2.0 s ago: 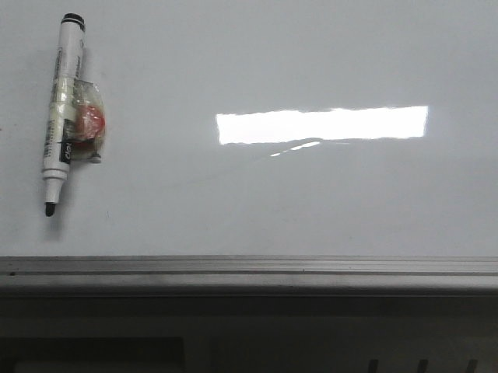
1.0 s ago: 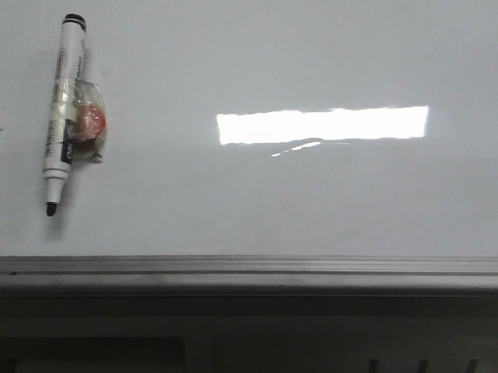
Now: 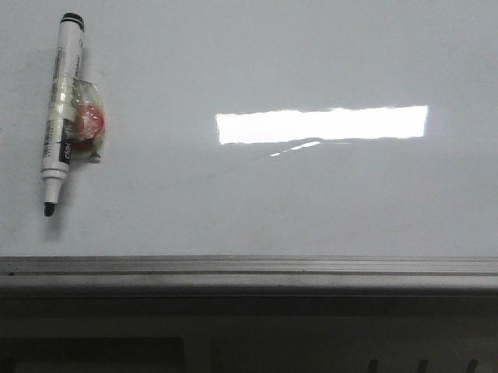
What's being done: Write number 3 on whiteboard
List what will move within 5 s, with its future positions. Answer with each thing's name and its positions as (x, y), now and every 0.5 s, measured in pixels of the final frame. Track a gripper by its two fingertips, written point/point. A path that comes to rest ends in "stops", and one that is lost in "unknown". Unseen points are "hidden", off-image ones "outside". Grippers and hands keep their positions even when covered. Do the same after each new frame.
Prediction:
white marker with taped red magnet: (65, 114) (65, 114) (65, 114) (65, 114) (65, 114) (65, 114) (77, 114) (107, 105) (167, 130) (217, 152) (218, 152)
left gripper: outside outside outside outside (37, 117)/(0, 82) (92, 149)/(28, 150) (97, 174)/(63, 173) (110, 186)/(88, 177) (151, 213)/(133, 189) (185, 240)/(171, 202) (187, 240)/(173, 202)
right gripper: outside outside outside outside outside outside outside outside outside (219, 115)/(249, 111) (219, 101)/(251, 101)

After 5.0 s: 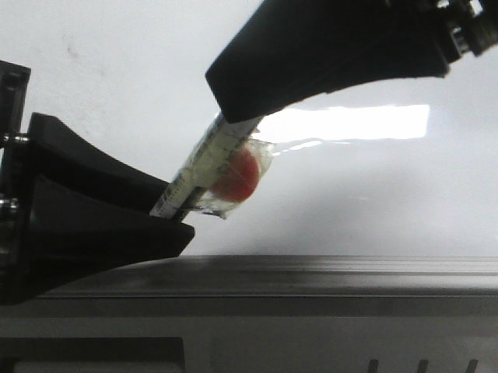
white marker with taped red magnet: (218, 152) (240, 67) (218, 26) (247, 2) (251, 52) (201, 133) (189, 71) (131, 75) (122, 69) (93, 94) (65, 120)
left gripper: (187, 240)/(173, 202) (125, 127)/(82, 68) (79, 57)/(30, 18) (70, 57)/(21, 9) (69, 59)/(21, 11) (68, 56)/(20, 9) (96, 100)/(53, 35) (158, 183)/(124, 128) (147, 170)/(134, 147) (124, 184)/(102, 172) (100, 199)/(71, 196)
right gripper: (219, 101)/(251, 101) (252, 9)/(279, 4) outside outside (255, 2)/(280, 0) (189, 82)/(222, 79) (187, 6)/(220, 5) (126, 4)/(165, 4) (127, 0)/(165, 0) outside outside

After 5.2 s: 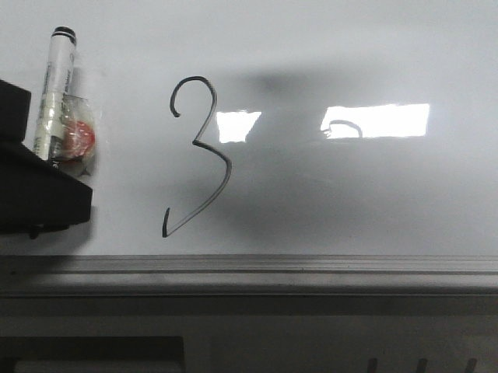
white marker with taped red magnet: (54, 130) (59, 146) (58, 146) (58, 146) (58, 146) (58, 146) (58, 146) (58, 146) (58, 146) (56, 146) (53, 146)
left gripper: (91, 204)/(58, 206) (110, 190)/(51, 208) outside outside outside outside outside outside outside outside outside

